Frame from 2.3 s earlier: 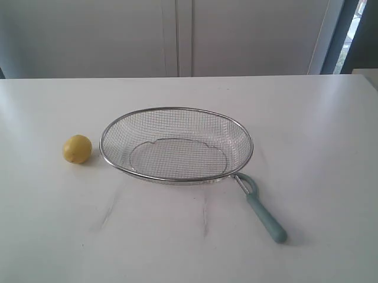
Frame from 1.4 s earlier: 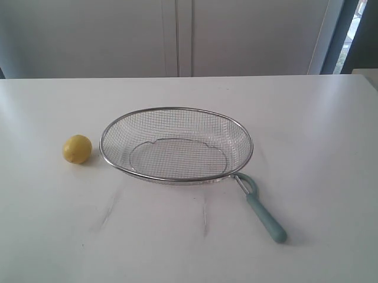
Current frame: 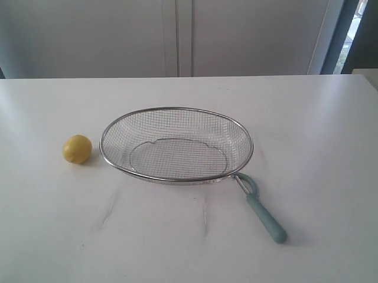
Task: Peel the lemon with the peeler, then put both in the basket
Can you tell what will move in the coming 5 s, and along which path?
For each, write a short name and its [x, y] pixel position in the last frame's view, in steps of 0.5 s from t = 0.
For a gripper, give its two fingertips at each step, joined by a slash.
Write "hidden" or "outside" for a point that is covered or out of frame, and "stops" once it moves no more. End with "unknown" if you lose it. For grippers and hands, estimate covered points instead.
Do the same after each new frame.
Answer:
robot's right gripper: outside outside outside outside outside outside [369, 215]/[369, 215] [317, 202]/[317, 202] [277, 201]/[277, 201] [257, 210]/[273, 204] [257, 219]/[272, 213]

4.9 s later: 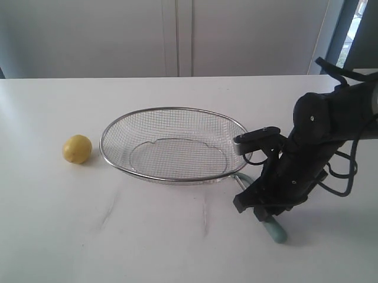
teal-handled peeler: [260, 208] [262, 206] [265, 208] [268, 210] [286, 203] [298, 179] [297, 164] [294, 163] stops
robot's right gripper: [257, 219]/[272, 213] [257, 224]/[273, 217] [260, 224]/[272, 219] [262, 227]/[274, 221] [282, 221]/[297, 217] [298, 198]/[313, 193] [294, 182]/[310, 178] [287, 180]/[303, 176] stops

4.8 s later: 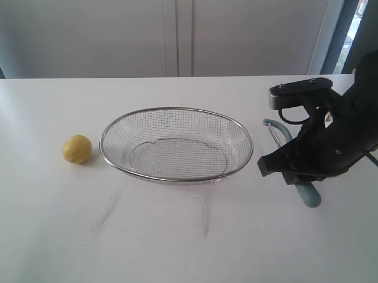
robot's left gripper: outside outside outside outside outside outside outside/[0, 130] [52, 131]/[54, 131] [61, 134]/[69, 135] [58, 138]/[91, 144] [62, 152]/[94, 157]

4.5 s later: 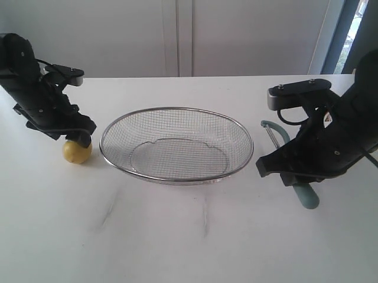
yellow lemon: [77, 149] [77, 150] [77, 150] [76, 151] [72, 150] [59, 137] [61, 124] [75, 116] [100, 103] [114, 97] [119, 83]
teal-handled peeler: [291, 165] [290, 165] [290, 164] [290, 164] [290, 164] [288, 162] [288, 162] [288, 162] [282, 162] [252, 164] [210, 154]
robot's left gripper: [58, 138]/[91, 144] [62, 152]/[94, 157] [68, 158]/[97, 162] [68, 158]/[96, 162] [64, 163]/[92, 167] [50, 146]/[79, 153] [53, 127]/[83, 132] [65, 126]/[92, 131] [102, 113]/[124, 116] [122, 109]/[135, 118] [128, 96]/[141, 104]
robot's right gripper: [285, 182]/[301, 178] [284, 181]/[300, 177] [284, 181]/[300, 177] [284, 181]/[300, 177] [284, 181]/[300, 177] [284, 180]/[299, 176] [283, 179]/[299, 175] [283, 179]/[299, 175] [281, 180]/[296, 176] [249, 183]/[263, 179] [206, 173]/[219, 171]

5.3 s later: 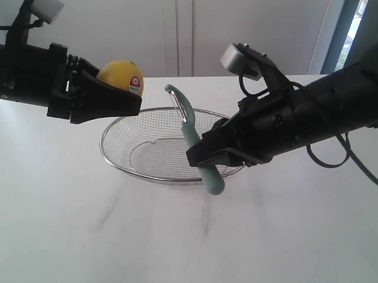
teal-handled peeler: [194, 140] [180, 137] [171, 134] [169, 131] [170, 129] [173, 132] [176, 134] [173, 126] [171, 118] [174, 116] [175, 125]
robot's left gripper: [131, 97]/[141, 107] [140, 96]/[142, 107] stops
robot's right gripper: [189, 160]/[201, 158] [172, 159]/[183, 158] [162, 156]/[173, 156] [160, 153]/[171, 154] [161, 146]/[172, 146] [164, 131]/[175, 131] [167, 157]/[179, 157] [160, 158]/[170, 158] [162, 149]/[172, 149] [163, 141]/[173, 139] [168, 152]/[179, 151]

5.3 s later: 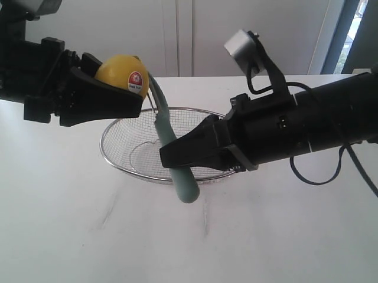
teal-handled peeler: [169, 136] [166, 130] [167, 119] [170, 118] [172, 126] [166, 127] [167, 118] [168, 109] [174, 105] [181, 105] [189, 105]
robot's right gripper: [161, 159]/[171, 159] [157, 153]/[168, 154] [159, 143]/[169, 142] [162, 139]/[173, 138] [163, 154]/[174, 155] [157, 151]/[167, 152] [157, 141]/[168, 141] [160, 135]/[170, 134] [166, 140]/[176, 137] [172, 150]/[183, 145] [181, 133]/[193, 131]

